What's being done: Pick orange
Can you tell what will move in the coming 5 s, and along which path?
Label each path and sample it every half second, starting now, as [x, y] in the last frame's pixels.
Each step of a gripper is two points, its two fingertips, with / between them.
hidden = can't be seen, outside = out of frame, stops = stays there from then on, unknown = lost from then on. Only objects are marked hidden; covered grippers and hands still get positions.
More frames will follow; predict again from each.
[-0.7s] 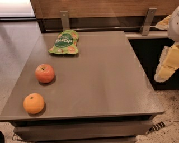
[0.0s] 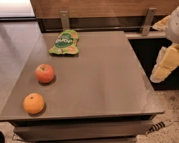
orange: [34, 104] [34, 104] [34, 104] [34, 104] [34, 104] [34, 104] [34, 104] [34, 104] [34, 104] [34, 104] [30, 106]
robot gripper: [153, 27]/[154, 80] [137, 34]/[137, 86] [121, 40]/[120, 91] [107, 48]/[106, 98] [97, 55]/[97, 106] [86, 64]/[86, 115] [76, 71]/[73, 122] [69, 75]/[62, 126] [59, 77]/[47, 131] [48, 80]/[32, 137] [36, 87]/[22, 135]

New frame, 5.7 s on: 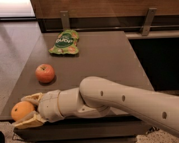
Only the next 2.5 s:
orange: [23, 111] [21, 113] [20, 114] [27, 104] [40, 87] [51, 72]
robot gripper: [22, 99]/[14, 125] [19, 101]/[12, 126] [18, 103]/[11, 127] [25, 94]/[18, 116] [39, 77]/[30, 97] [50, 62]/[41, 80]

